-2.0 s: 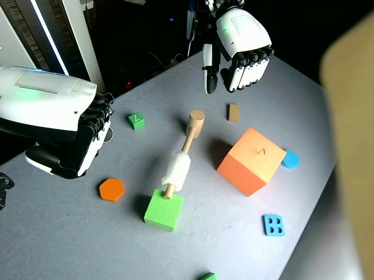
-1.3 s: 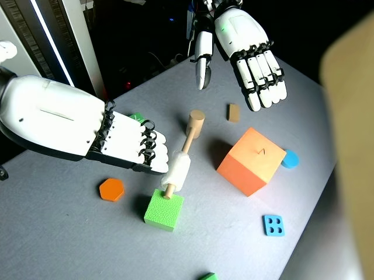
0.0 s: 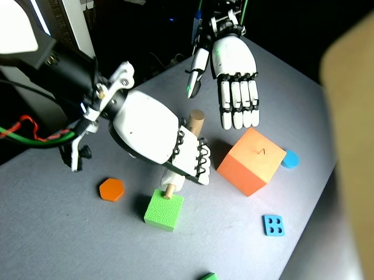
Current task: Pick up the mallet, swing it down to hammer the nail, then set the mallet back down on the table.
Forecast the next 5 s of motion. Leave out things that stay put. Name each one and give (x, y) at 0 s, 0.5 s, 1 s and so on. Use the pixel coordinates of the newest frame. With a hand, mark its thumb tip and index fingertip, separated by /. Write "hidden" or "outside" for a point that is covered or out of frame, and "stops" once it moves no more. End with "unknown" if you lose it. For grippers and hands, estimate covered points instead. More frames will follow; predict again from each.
wooden mallet with white padded handle: (182, 156) (182, 156) (182, 156) (182, 156) (182, 156) (179, 154) (177, 152) (168, 150) (166, 150) (183, 152) (199, 155)
left robot hand: (162, 139)/(206, 153) (171, 146)/(207, 159) (173, 147)/(208, 161) (175, 149)/(209, 164) (178, 151)/(205, 165) (179, 152)/(188, 160) (177, 150)/(178, 156) (170, 147)/(169, 154) (169, 146)/(167, 155) (188, 146)/(186, 159) (204, 148)/(202, 162)
right robot hand: (191, 96)/(227, 128) (196, 103)/(232, 132) (199, 106)/(236, 135) (202, 109)/(239, 137) (205, 112)/(242, 140) (206, 114)/(244, 141) stops

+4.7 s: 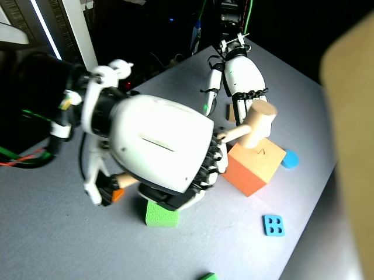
wooden mallet with white padded handle: (191, 153) (205, 157) (220, 160) (217, 160) (187, 154) (169, 149) (172, 145) (175, 141) (179, 143) (183, 146) (181, 153)
left robot hand: (195, 146)/(194, 160) (209, 150)/(208, 164) (223, 154)/(221, 167) (220, 154)/(217, 167) (191, 149)/(188, 163) (175, 144)/(171, 158) (176, 141)/(173, 153) (178, 138)/(174, 147) (178, 137)/(190, 146) (178, 136)/(208, 145) (176, 134)/(213, 144)
right robot hand: (206, 114)/(245, 141) (207, 114)/(245, 141) (207, 114)/(245, 141) (207, 114)/(245, 141) (206, 114)/(245, 141) (207, 112)/(246, 139) (209, 107)/(250, 135) (212, 102)/(254, 131) (208, 97)/(250, 127) (203, 92)/(243, 124) (202, 92)/(243, 124)

